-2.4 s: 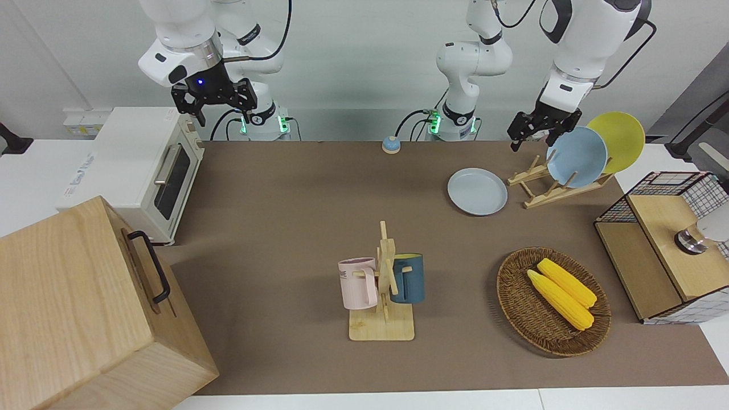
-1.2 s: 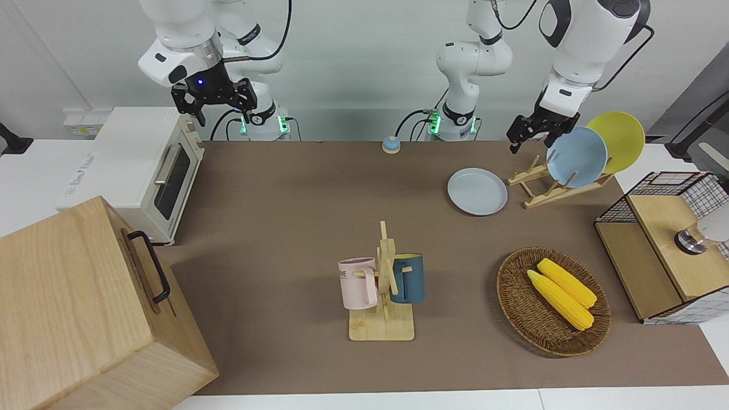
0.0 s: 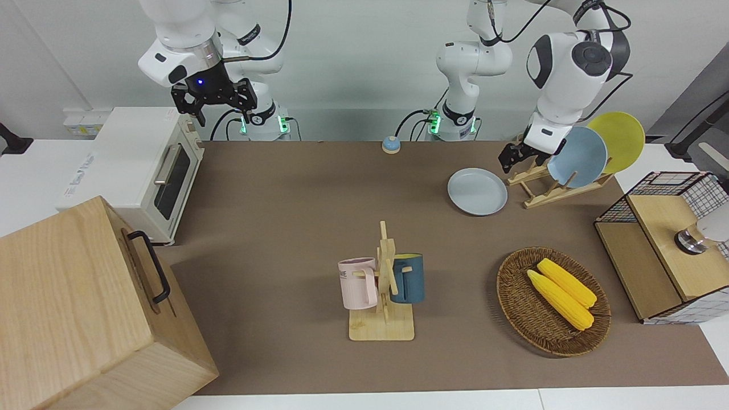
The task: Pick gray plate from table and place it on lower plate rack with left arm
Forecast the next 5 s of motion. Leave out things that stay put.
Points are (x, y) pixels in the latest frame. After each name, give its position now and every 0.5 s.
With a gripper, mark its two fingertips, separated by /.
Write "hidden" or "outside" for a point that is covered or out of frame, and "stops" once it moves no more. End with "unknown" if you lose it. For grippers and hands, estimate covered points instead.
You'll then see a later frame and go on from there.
gray plate: (477, 191) (477, 191) (477, 191) (477, 191) (477, 191) (474, 195) (470, 198) (476, 193) (482, 189) (492, 183) (512, 176)
robot's left gripper: (507, 170)/(537, 163) (500, 182)/(528, 175) (493, 189)/(519, 182) (487, 194)/(513, 188) (486, 195)/(511, 188) (487, 196)/(503, 191) (494, 193)/(496, 192) (499, 186)/(500, 186) (506, 178)/(507, 178) (519, 170)/(520, 170) (540, 159)/(541, 158)

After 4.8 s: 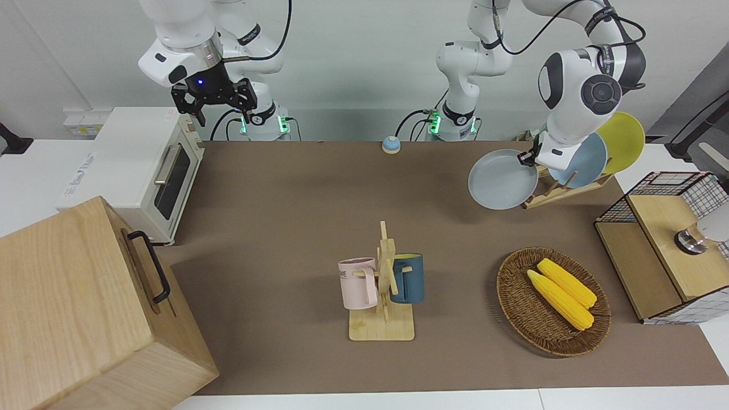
gray plate: (502, 179) (527, 172) (551, 166) (549, 166) (547, 167) (546, 170) stops
robot's left gripper: (531, 162)/(532, 162) (554, 152)/(555, 151) (577, 142)/(578, 141) (572, 141)/(573, 140) (570, 139)/(571, 138) (563, 146)/(564, 145) (553, 153)/(567, 141) (538, 171)/(564, 149) (512, 182)/(540, 163) (496, 173)/(528, 163) (492, 160)/(525, 156)

